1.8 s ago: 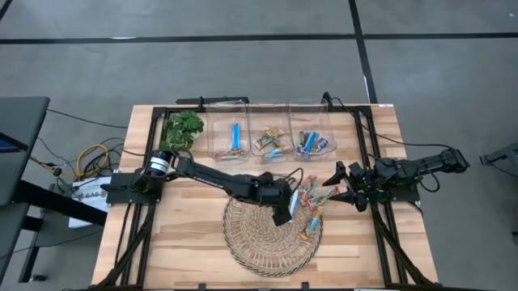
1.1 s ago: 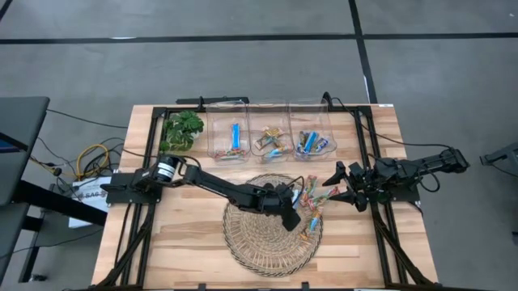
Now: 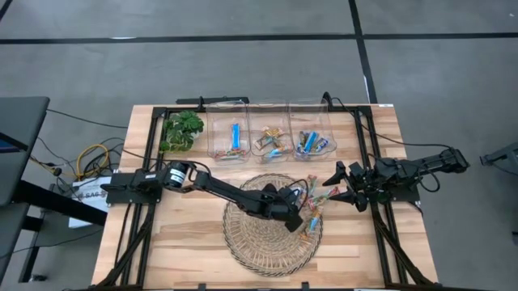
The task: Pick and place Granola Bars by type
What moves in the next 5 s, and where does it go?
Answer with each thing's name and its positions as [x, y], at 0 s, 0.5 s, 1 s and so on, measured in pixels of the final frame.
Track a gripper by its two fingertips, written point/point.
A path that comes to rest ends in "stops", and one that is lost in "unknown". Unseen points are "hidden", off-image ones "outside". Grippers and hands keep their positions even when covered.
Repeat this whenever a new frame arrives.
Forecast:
silver and gold granola bar: [294, 202] [295, 199] [297, 196] [288, 171] [277, 141] [271, 136] hidden hidden [265, 146] stops
robot's left gripper: [289, 201]/[296, 209] [288, 202]/[292, 207] [290, 204]/[291, 208] [286, 178]/[287, 182] [272, 141]/[273, 143] [267, 139]/[268, 142] [265, 135]/[268, 143] [264, 134]/[268, 145] [277, 165]/[279, 177] [308, 207]/[305, 220] [309, 214]/[309, 226]

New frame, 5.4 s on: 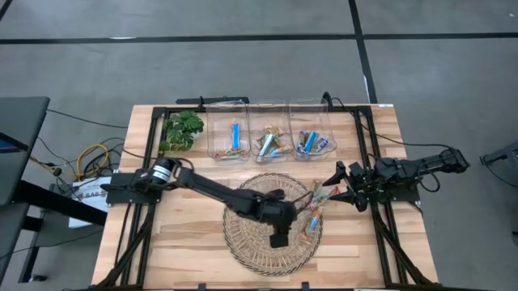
robot's left gripper: [292, 217]/[293, 229] [261, 210]/[261, 222] [224, 189]/[224, 200] [215, 180]/[215, 191] [209, 178]/[207, 190] [206, 174]/[205, 186] stops

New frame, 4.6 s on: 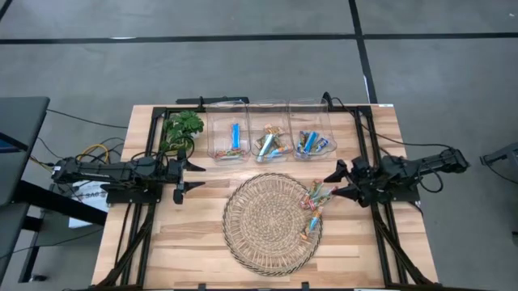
blue and gold granola bar: [312, 225] [312, 225] [312, 225] [312, 225] [310, 224] [303, 223] [270, 173] [278, 128] [274, 137] [274, 140] [270, 148]
robot's right gripper: [331, 192]/[324, 181] [316, 199]/[314, 188] [314, 223]/[307, 209] [320, 223]/[312, 210] [316, 221]/[311, 212] [307, 219]/[306, 218] [270, 174]/[270, 172] [278, 130]/[280, 129] [274, 138]/[275, 135] [275, 136]/[276, 133] [273, 141]/[280, 130]

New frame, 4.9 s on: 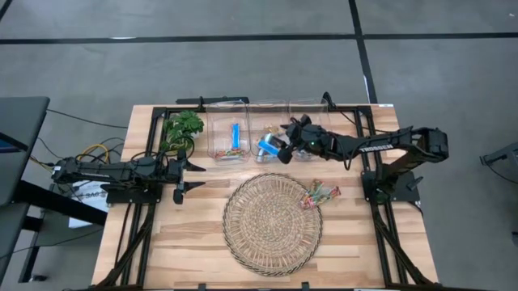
red and green granola bar: [323, 198] [323, 198] [323, 198] [323, 198] [323, 198] [312, 192] [285, 177] [258, 162] [239, 153] [235, 152] [231, 151]
robot's right gripper: [274, 138]/[281, 128] [279, 180]/[280, 164] [316, 196]/[315, 182] [329, 203]/[328, 188] [328, 202]/[328, 191] [324, 201]/[324, 198] [288, 197]/[288, 195] [263, 181]/[263, 178] [240, 147]/[240, 144] [232, 137]/[232, 135] [233, 139]/[232, 128]

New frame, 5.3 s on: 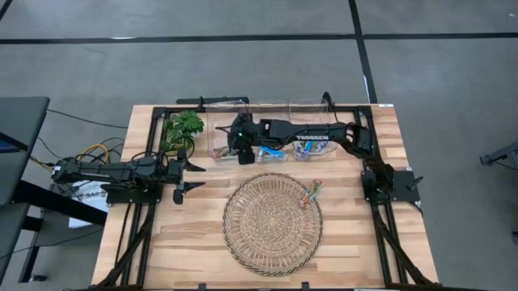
red and green granola bar: [312, 194] hidden hidden hidden hidden hidden [267, 174] [233, 147] [227, 143] [228, 148] [230, 154]
robot's right gripper: [236, 146]/[236, 133] [269, 187]/[263, 174] [308, 202]/[302, 188] [318, 197]/[312, 185] [317, 193]/[313, 182] [312, 190]/[311, 187] [270, 175]/[270, 171] [233, 145]/[234, 142] [231, 141]/[232, 138] [237, 143]/[237, 140] [237, 151]/[238, 137]

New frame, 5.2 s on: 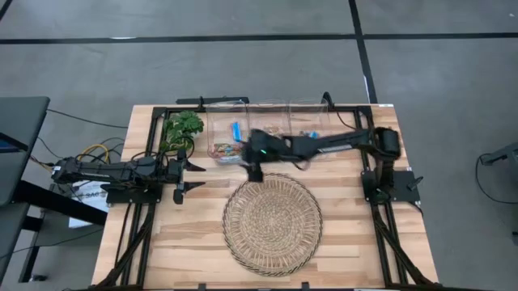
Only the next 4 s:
robot's right gripper: [240, 164]/[241, 149] [270, 188]/[270, 172] [296, 187]/[296, 174] [304, 191]/[302, 176] [308, 192]/[306, 177] [316, 191]/[314, 177] stops

